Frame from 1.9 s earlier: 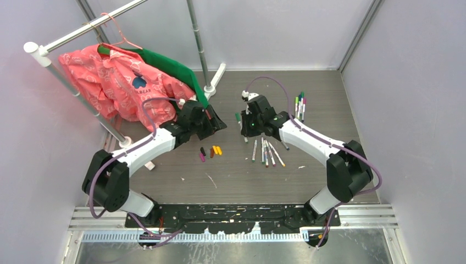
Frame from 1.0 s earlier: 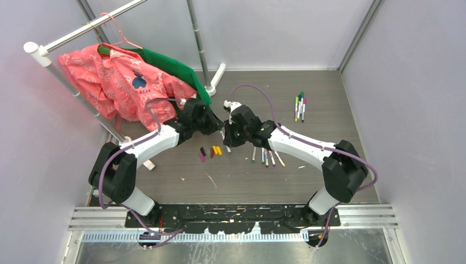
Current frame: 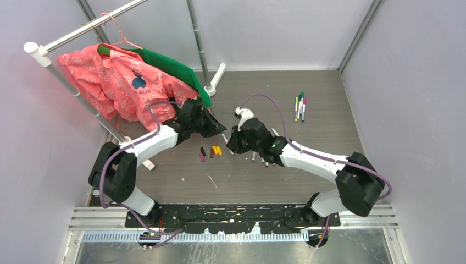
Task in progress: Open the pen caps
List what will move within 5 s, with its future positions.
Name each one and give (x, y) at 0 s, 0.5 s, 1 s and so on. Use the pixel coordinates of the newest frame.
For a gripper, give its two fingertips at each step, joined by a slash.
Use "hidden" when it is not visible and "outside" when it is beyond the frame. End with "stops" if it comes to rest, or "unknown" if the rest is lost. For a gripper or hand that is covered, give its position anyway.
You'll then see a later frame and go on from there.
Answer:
white marker with green tip: (227, 143) (229, 142) hidden hidden hidden (261, 152) stops
dark green pen cap: hidden (224, 131) hidden hidden hidden (205, 151) stops
robot's left gripper: (223, 129)/(224, 128) (226, 128)/(227, 127) (215, 110)/(216, 109) (214, 127)/(216, 126) (206, 145)/(207, 145) (202, 148)/(205, 148) (201, 149)/(205, 149) (202, 150)/(206, 149) (202, 148)/(208, 147) (201, 141)/(217, 138) (204, 136)/(220, 133)
robot's right gripper: (228, 146)/(230, 145) (231, 145)/(232, 145) (238, 160)/(240, 160) (251, 154)/(253, 153) (262, 154)/(264, 153) (262, 155)/(264, 155) (260, 156)/(262, 155) (258, 156)/(262, 155) (262, 143)/(268, 143) (283, 115)/(292, 117) (286, 109)/(295, 111)

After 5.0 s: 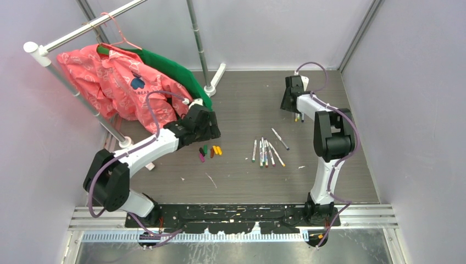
white marker with lime tip: (296, 110) (296, 110) (292, 110) (292, 110) (292, 110) (292, 110) (291, 110) (288, 109) (283, 114) (261, 126) (241, 143)
lime green pen cap: hidden hidden hidden hidden hidden hidden hidden hidden hidden (250, 114) (237, 127)
robot's left gripper: (204, 136)/(220, 133) (205, 137)/(221, 134) (206, 136)/(221, 133) (206, 136)/(221, 133) (207, 136)/(221, 133) (207, 137)/(221, 134) (207, 137)/(221, 134) (206, 137)/(221, 134) (201, 142)/(220, 136) (200, 150)/(218, 143) (205, 152)/(221, 145)
robot's right gripper: (287, 108)/(295, 110) (291, 106)/(300, 109) (290, 110)/(298, 112) (290, 111)/(298, 113) (287, 108)/(295, 110) (286, 108)/(293, 110) (284, 111)/(292, 112) (287, 112)/(289, 112) (285, 117)/(286, 117) (259, 122)/(260, 121) (241, 147)/(242, 147)

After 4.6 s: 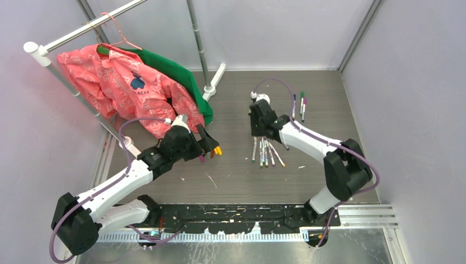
white marker with lime tip: (253, 130) (237, 147) hidden (217, 170) hidden hidden (216, 177) (216, 178) (218, 178) (220, 180) (234, 189)
lime green pen cap: (250, 114) (232, 132) (219, 152) (212, 157) hidden hidden hidden hidden hidden hidden hidden
robot's left gripper: (201, 151)/(218, 143) (205, 152)/(221, 144) (206, 152)/(222, 144) (207, 153)/(218, 147) (208, 154)/(212, 152) (209, 155)/(211, 154) (211, 158)/(213, 157) (211, 160)/(213, 159) (213, 158)/(215, 157) (213, 159)/(215, 158) (207, 139)/(209, 138)
robot's right gripper: (254, 130)/(255, 130) (238, 150)/(238, 150) (227, 166)/(227, 166) (218, 172)/(218, 172) (216, 172)/(216, 172) (214, 174)/(215, 173) (217, 178)/(218, 178) (217, 180)/(218, 180) (219, 180)/(219, 180) (220, 181)/(220, 181) (239, 196)/(239, 196)

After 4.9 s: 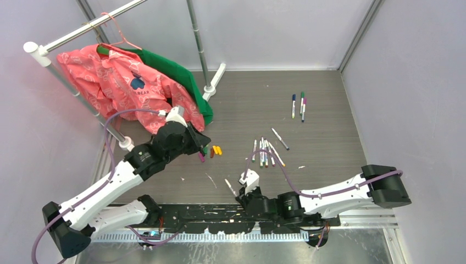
white marker with lime tip: (233, 192) (241, 171) (252, 155) hidden hidden (267, 154) (270, 155) stops
robot's left gripper: (207, 140)/(209, 139) (206, 144)/(209, 144) (205, 152)/(208, 151) (209, 149)/(212, 149) (210, 148)/(212, 148) (210, 149)/(213, 149) (207, 150)/(214, 149) (205, 141)/(222, 138) (209, 136)/(229, 132) (214, 132)/(233, 127) (215, 131)/(234, 126)
robot's right gripper: (237, 197)/(238, 196) (243, 180)/(243, 180) (260, 157)/(260, 157) (269, 154)/(270, 154) (269, 155)/(270, 155) (267, 156)/(271, 156) (266, 154)/(272, 154) (274, 123)/(283, 124) (281, 108)/(295, 112) (285, 103)/(299, 107) (287, 107)/(298, 110)

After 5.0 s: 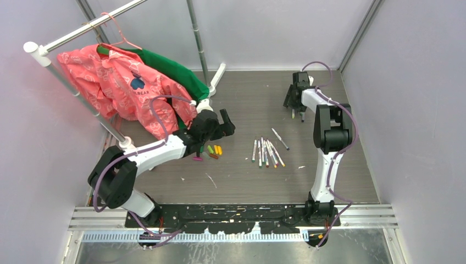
white marker with blue tip: (293, 108) (291, 110) (282, 112) (252, 127) (229, 138) (221, 146) (223, 149) (222, 148) (222, 148) (225, 147) (227, 150)
blue pen cap: hidden hidden hidden (248, 114) (226, 125) (216, 132) stops
robot's left gripper: (215, 131)/(234, 126) (214, 133)/(232, 127) (212, 133)/(230, 126) (211, 131)/(227, 122) (219, 134)/(231, 124) (219, 134)/(225, 128) (219, 133)/(221, 132) stops
robot's right gripper: (288, 107)/(298, 110) (292, 110)/(293, 111) (281, 114)/(282, 114) (251, 128)/(253, 128) (229, 140)/(230, 140) (222, 149)/(224, 148) stops

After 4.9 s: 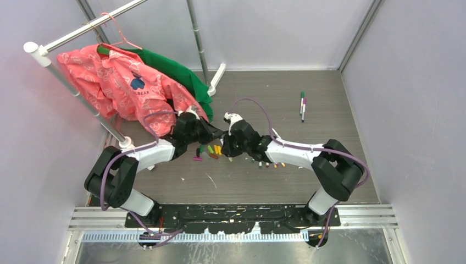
white marker with blue tip: (226, 149) (232, 156) (244, 153) hidden hidden (254, 150) stops
blue pen cap: (220, 136) (208, 123) (210, 132) hidden (210, 153) stops
robot's left gripper: (221, 133)/(222, 132) (211, 121)/(211, 120) (211, 128)/(212, 127) (210, 144)/(211, 144) (206, 150)/(211, 149) (204, 150)/(211, 149) (203, 147)/(211, 146) (205, 142)/(216, 141) (211, 138)/(226, 136) stops
robot's right gripper: (222, 151)/(224, 151) (230, 159)/(231, 158) (242, 156)/(244, 155) (253, 150)/(255, 150) (257, 150)/(259, 150) (258, 150)/(260, 150) (256, 151)/(261, 151) (271, 128)/(280, 129) (288, 105)/(301, 109) (294, 100)/(306, 104) (292, 101)/(303, 105)

